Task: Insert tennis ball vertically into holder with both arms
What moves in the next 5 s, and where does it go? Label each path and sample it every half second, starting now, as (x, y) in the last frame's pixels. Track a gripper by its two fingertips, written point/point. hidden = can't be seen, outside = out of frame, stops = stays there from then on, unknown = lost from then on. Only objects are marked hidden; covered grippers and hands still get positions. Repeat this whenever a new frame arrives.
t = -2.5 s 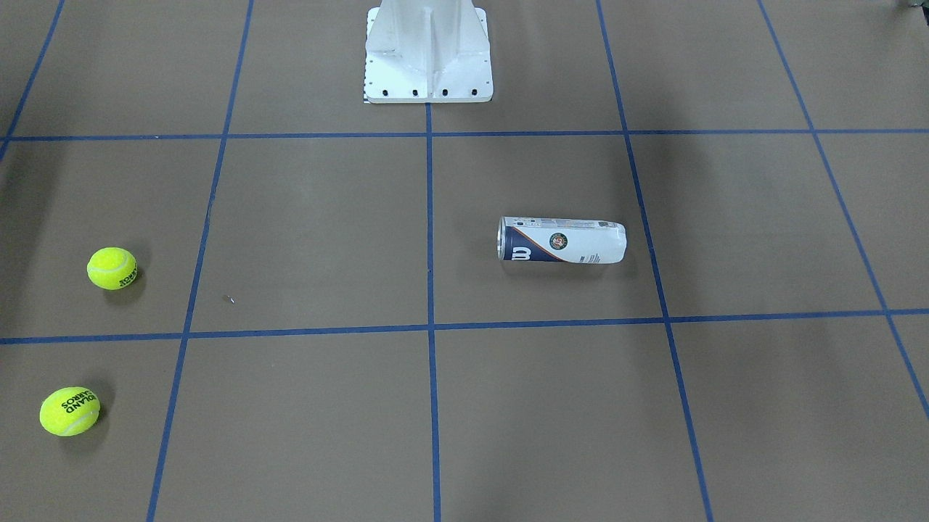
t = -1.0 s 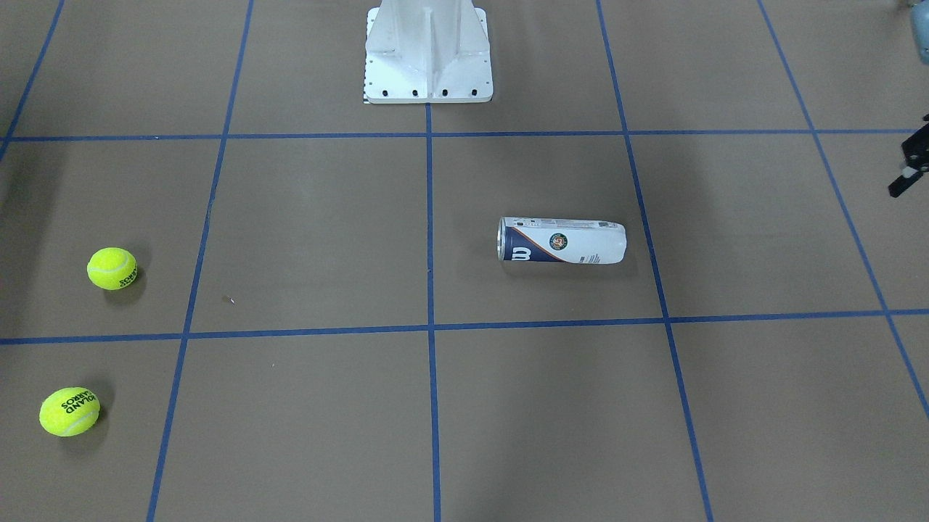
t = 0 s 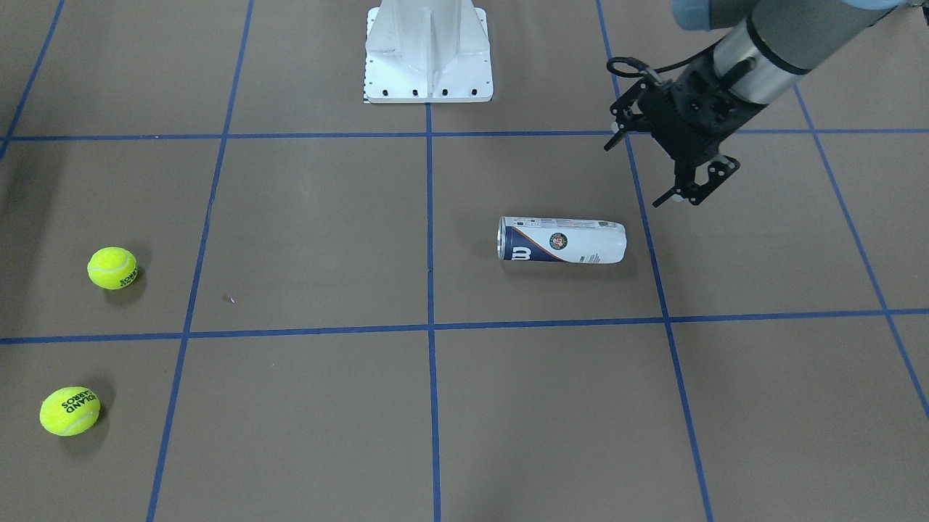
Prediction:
clear tennis ball can with white label: (562, 241) (562, 241) (562, 241) (562, 241) (562, 241) (562, 241) (562, 241) (562, 241) (562, 241) (562, 241) (528, 234)
robot's left gripper: (643, 199)/(600, 146) (576, 203)/(550, 152) (523, 214)/(508, 168) (517, 240)/(510, 195) (507, 244)/(503, 199) (502, 253)/(498, 208) (503, 259)/(500, 214) (504, 261)/(500, 216) (502, 267)/(499, 223) (501, 266)/(497, 223) (494, 260)/(491, 225)

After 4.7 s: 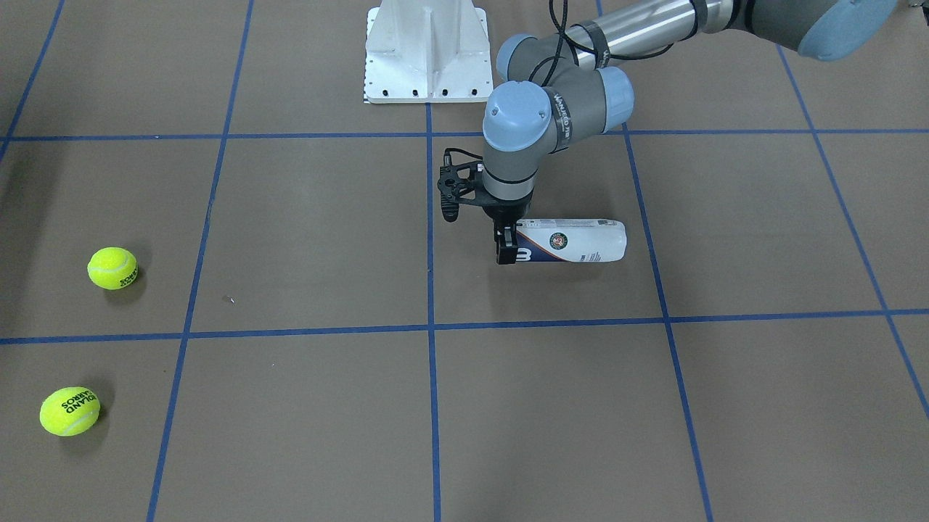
clear tennis ball can with white label: (562, 241) (507, 230) (453, 220) (418, 216) (444, 234) (470, 252) (480, 258) (473, 253) (467, 249) stops
robot's left gripper: (501, 264)/(497, 226) (486, 253)/(481, 218) (431, 234)/(412, 199) (411, 210)/(369, 169) (478, 235)/(433, 193) (513, 258)/(471, 218) (505, 254)/(465, 215) (493, 247)/(455, 210) (489, 245)/(452, 207) stops

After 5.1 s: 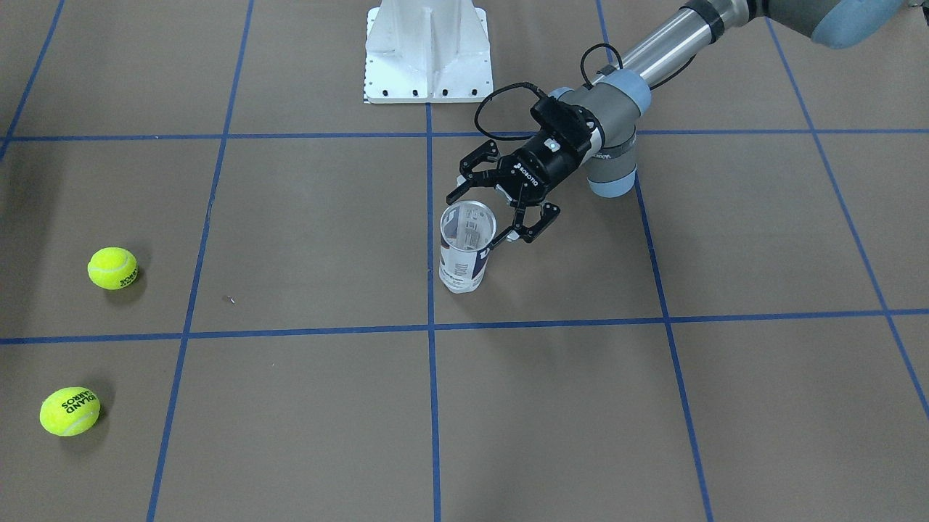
robot's left gripper: (488, 244)/(447, 200) (488, 242)/(444, 196) (485, 232)/(441, 184) (508, 209)/(463, 159) (571, 222)/(526, 178) (581, 244)/(537, 205) (581, 253)/(538, 215) stops
robot's right gripper: outside outside outside outside outside outside (24, 238)/outside (103, 241)/(46, 251) (130, 256)/(74, 265) (137, 268)/(81, 276) (142, 275)/(98, 282)

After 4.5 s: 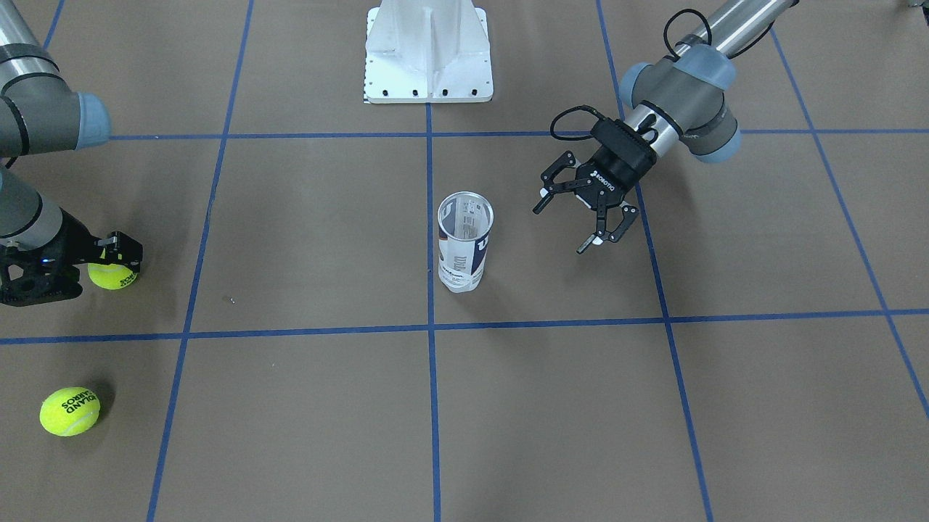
yellow tennis ball: (112, 268) (110, 277) (109, 285) (107, 294) (113, 293) (118, 291) (121, 290) (122, 291) (124, 291) (125, 290) (137, 286)
robot's left gripper: (578, 254)/(536, 216) (577, 253)/(535, 216) (574, 253)/(532, 216) (543, 251)/(505, 214) (504, 245)/(470, 207) (496, 258)/(459, 221) (494, 261)/(457, 225) (487, 265)/(450, 229) (485, 270)/(446, 234) (483, 275)/(444, 239) (484, 279)/(445, 244)
robot's right gripper: (138, 269)/(81, 277) (142, 276)/(101, 283) (135, 288)/(94, 296) (129, 300)/(86, 310) (138, 299)/(95, 309) (140, 297)/(98, 307) (143, 297)/(101, 308) stops

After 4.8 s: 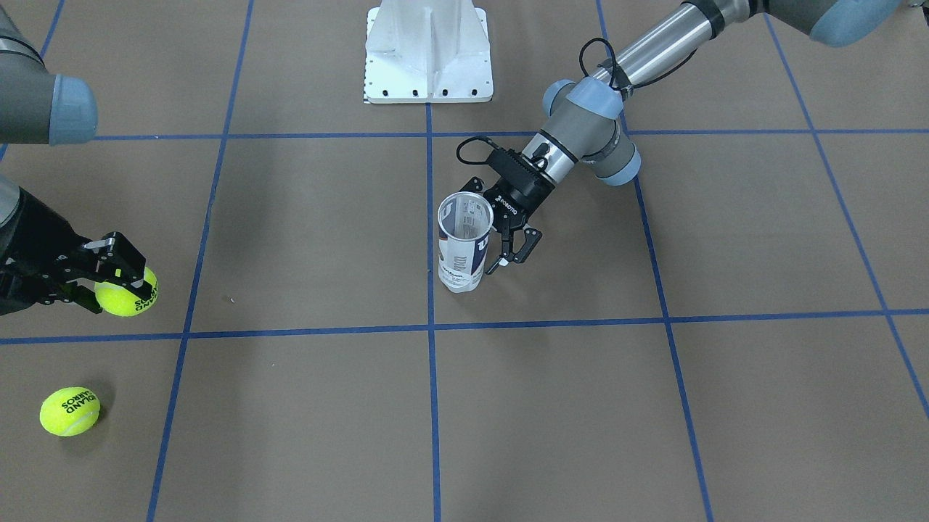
yellow tennis ball: (126, 290) (158, 278) (189, 266) (221, 254) (292, 235) (364, 216) (437, 197) (449, 198) (454, 203) stops
robot's left gripper: (484, 277)/(445, 242) (479, 281)/(440, 246) (477, 283)/(438, 248) (478, 284)/(439, 249) (477, 284)/(438, 250) (474, 284)/(435, 249) (473, 284)/(434, 249) (467, 283)/(431, 249) stops
robot's right gripper: (149, 296)/(106, 308) (152, 294)/(108, 306) (167, 283)/(124, 296) (238, 263)/(197, 275) (302, 246)/(259, 259) (387, 229)/(342, 241) (467, 203)/(422, 216) (484, 199)/(440, 211) (477, 211)/(434, 222) stops

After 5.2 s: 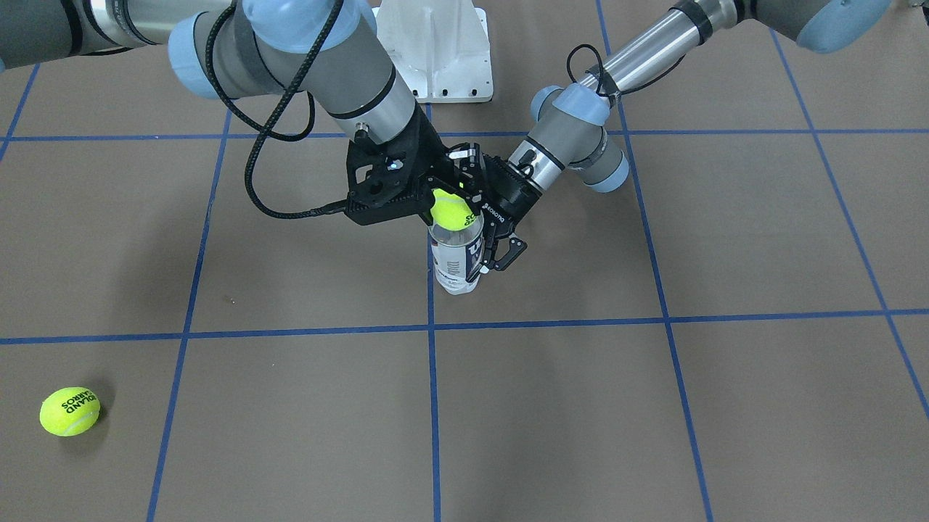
yellow tennis ball: (454, 209) (456, 253) (458, 270) stops
robot's left gripper: (464, 284)/(433, 256) (464, 284)/(433, 256) (464, 284)/(433, 256) (470, 285)/(432, 252) (473, 285)/(434, 250) (475, 284)/(436, 248) (479, 283)/(440, 247) stops
robot's right gripper: (477, 215)/(435, 224) (485, 210)/(424, 223) (485, 209)/(422, 222) (485, 209)/(422, 222) (484, 209)/(422, 223) (468, 225)/(404, 237) (383, 281)/(318, 288) (219, 382)/(148, 386) (111, 427)/(32, 435) (67, 429)/outside (57, 419)/outside

